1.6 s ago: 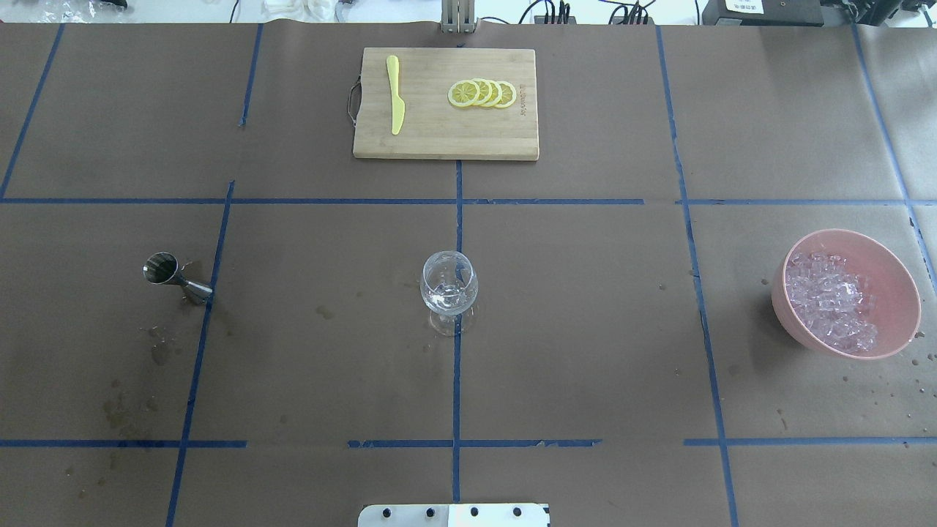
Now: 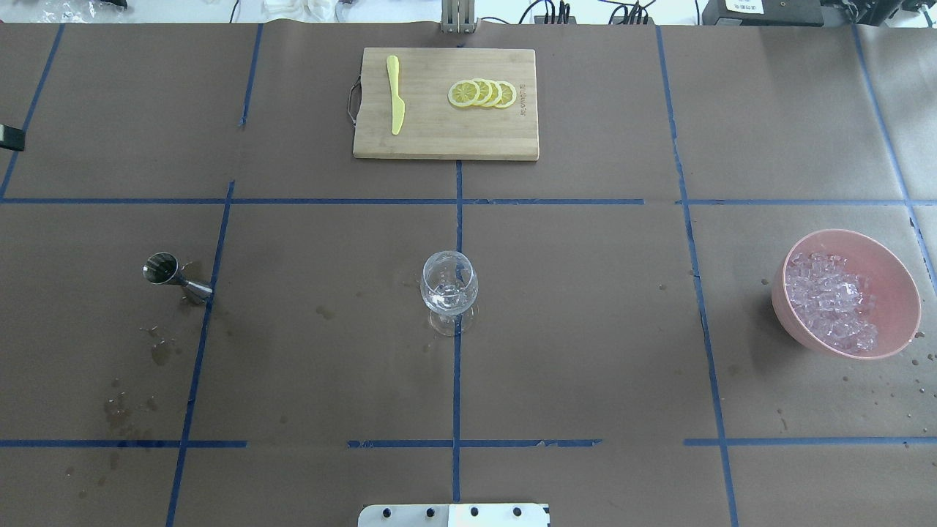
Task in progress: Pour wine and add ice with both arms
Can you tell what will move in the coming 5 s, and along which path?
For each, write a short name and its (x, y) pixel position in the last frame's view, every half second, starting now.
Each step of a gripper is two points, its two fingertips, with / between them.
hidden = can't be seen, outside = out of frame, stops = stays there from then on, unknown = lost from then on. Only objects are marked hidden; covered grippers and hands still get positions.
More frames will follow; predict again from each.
steel jigger: (179, 280) (179, 280) (179, 280) (179, 280) (179, 280) (179, 280) (179, 280) (179, 280) (178, 278) (176, 275) (166, 245)
robot's left gripper: outside/(25, 149) (42, 251)/(102, 246) (89, 312)/(150, 305) (112, 342)/(177, 335) (132, 332)/(194, 324) (137, 314)/(194, 306) (157, 298)/(206, 291) (150, 280)/(197, 272) (164, 276)/(202, 270) (177, 269)/(189, 266) (168, 238)/(182, 235)
robot's right gripper: outside outside outside outside (897, 176)/outside (857, 214)/(918, 221) (855, 225)/(915, 232) stops

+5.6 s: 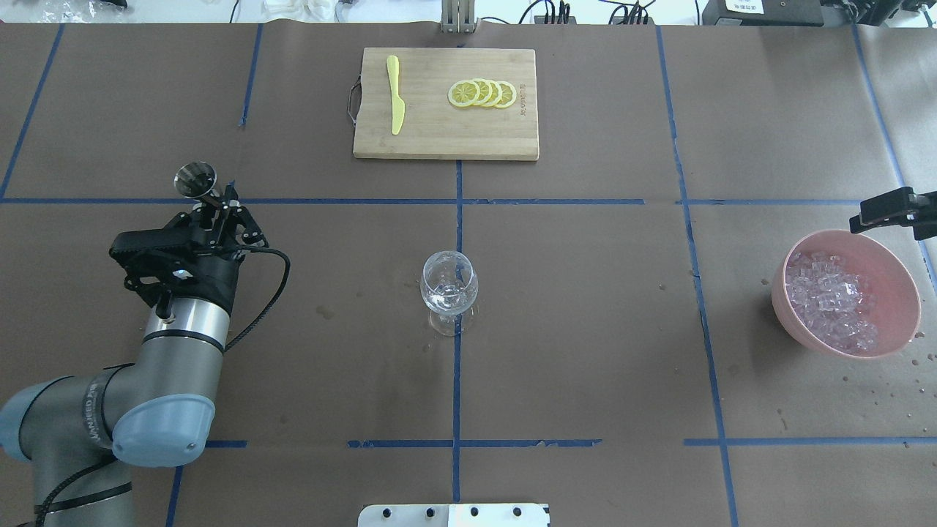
steel jigger: (209, 196) (278, 201) (347, 205) (388, 241) (393, 248) (387, 248) (386, 246) (385, 245) (383, 243) stops
robot's left gripper: (216, 191)/(231, 190) (288, 165)/(304, 166) (340, 190)/(356, 194) (378, 237)/(392, 243) (380, 240)/(393, 247) (376, 231)/(387, 240) (377, 230)/(386, 239) (379, 227)/(386, 237) (378, 224)/(383, 234) (377, 222)/(380, 232) (375, 218)/(377, 229)

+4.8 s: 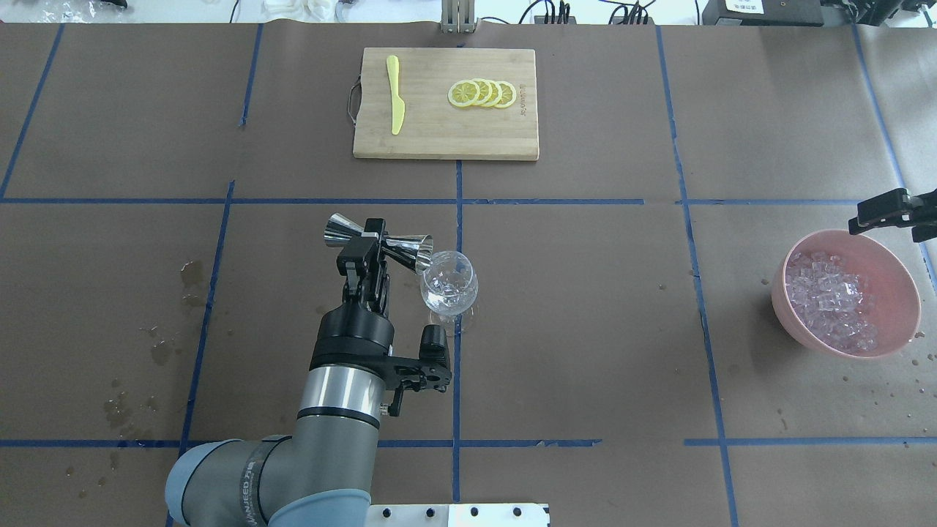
steel jigger: (379, 242) (376, 240) (373, 239) (339, 238) (269, 225) (223, 219) (180, 214) (158, 215) (143, 215) (134, 216) (129, 218)
robot's left gripper: (376, 220)/(379, 230) (374, 218)/(376, 228) (370, 216)/(373, 227) (342, 215)/(348, 225) (263, 204)/(273, 213) (204, 194)/(216, 203) (172, 193)/(185, 202) (150, 194)/(164, 202) (133, 194)/(147, 202) (124, 192)/(139, 201) (124, 192)/(138, 201)
robot's right gripper: (852, 228)/(911, 235) (851, 227)/(910, 234) (851, 228)/(910, 235) (849, 230)/(908, 236) (839, 241)/(898, 244) (822, 263)/(877, 262) (813, 275)/(864, 273) (815, 280)/(859, 279) (817, 285)/(852, 284) (822, 289)/(845, 288) (826, 288)/(841, 287)

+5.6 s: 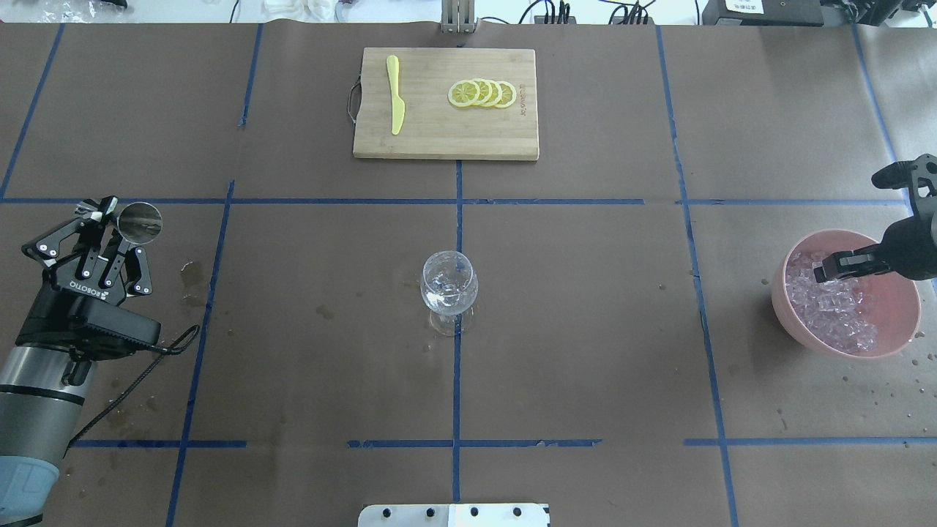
steel jigger: (123, 220) (118, 238) (119, 251) (120, 261) (144, 271) (147, 273) (150, 274) (154, 275) (163, 282) stops
clear ice cube: (821, 280) (820, 275) (819, 272) (815, 267) (812, 265) (809, 259) (802, 250) (794, 242) (768, 230) (760, 230) (754, 229)
robot's left gripper: (112, 200)/(128, 208) (120, 224)/(137, 231) (128, 244)/(143, 249) (123, 253)/(138, 255) (153, 263)/(165, 264) (154, 264)/(166, 265) (156, 266)/(169, 267) (161, 267)/(174, 268) (160, 269)/(182, 271) (161, 274)/(194, 278) (159, 286)/(213, 296)
robot's right gripper: (817, 275)/(832, 274) (816, 271)/(831, 269) (815, 267)/(831, 266) (810, 263)/(825, 261) (808, 259)/(823, 258) (806, 254)/(821, 254) (803, 251)/(818, 251) (788, 238)/(803, 238) (758, 223)/(772, 224) (749, 222)/(763, 223) (743, 222)/(757, 223)

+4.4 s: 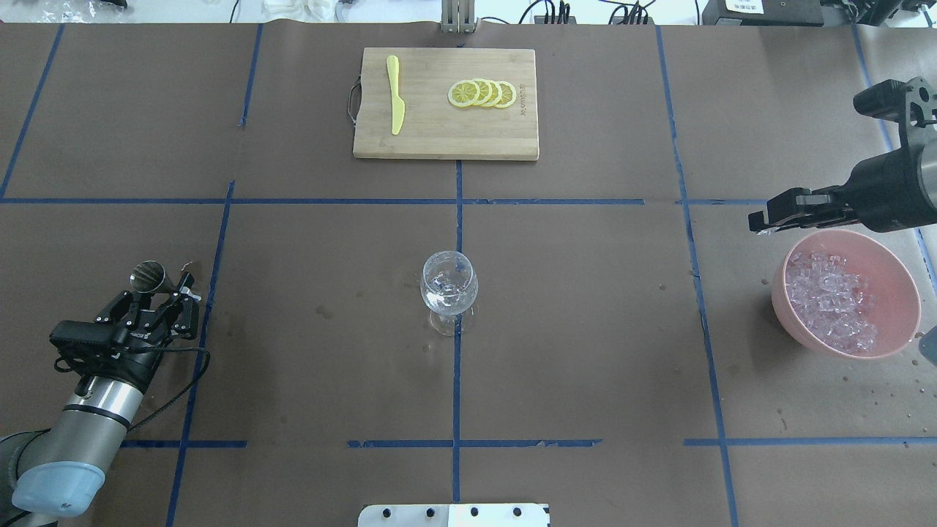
clear ice cube: (761, 230) (756, 230) (742, 227) (717, 226) (674, 221) (601, 216) (524, 239) (481, 257) (455, 269) (451, 277) (448, 284)
robot's left gripper: (164, 272)/(187, 275) (157, 283)/(211, 292) (156, 295)/(208, 307) (132, 311)/(183, 325) (116, 336)/(163, 351) (117, 357)/(167, 371) (103, 353)/(158, 364) (77, 329)/(140, 336) (56, 297)/(122, 306) (35, 278)/(102, 290) (8, 247)/(79, 262)
robot's right gripper: (750, 223)/(764, 224) (744, 222)/(759, 223) (728, 216)/(742, 217) (704, 218)/(718, 219) (661, 212)/(675, 213) (589, 208)/(605, 210) (511, 229)/(529, 230) (466, 250)/(484, 251) (446, 262)/(464, 262) (433, 261)/(452, 261) (413, 255)/(476, 255)

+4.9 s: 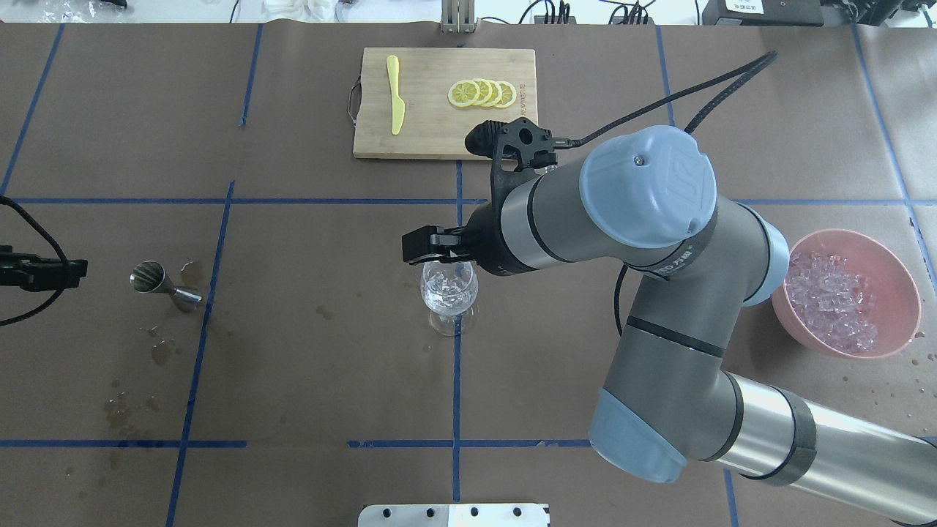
robot's left gripper: (11, 254)/(81, 267) outside/(64, 208) outside/(10, 130) outside outside outside outside outside outside outside outside
robot's right gripper: (415, 255)/(471, 255) (441, 240)/(508, 243) (530, 194)/(596, 195) (662, 164)/(725, 152) (798, 135)/(859, 121) (911, 144)/outside outside outside outside stops

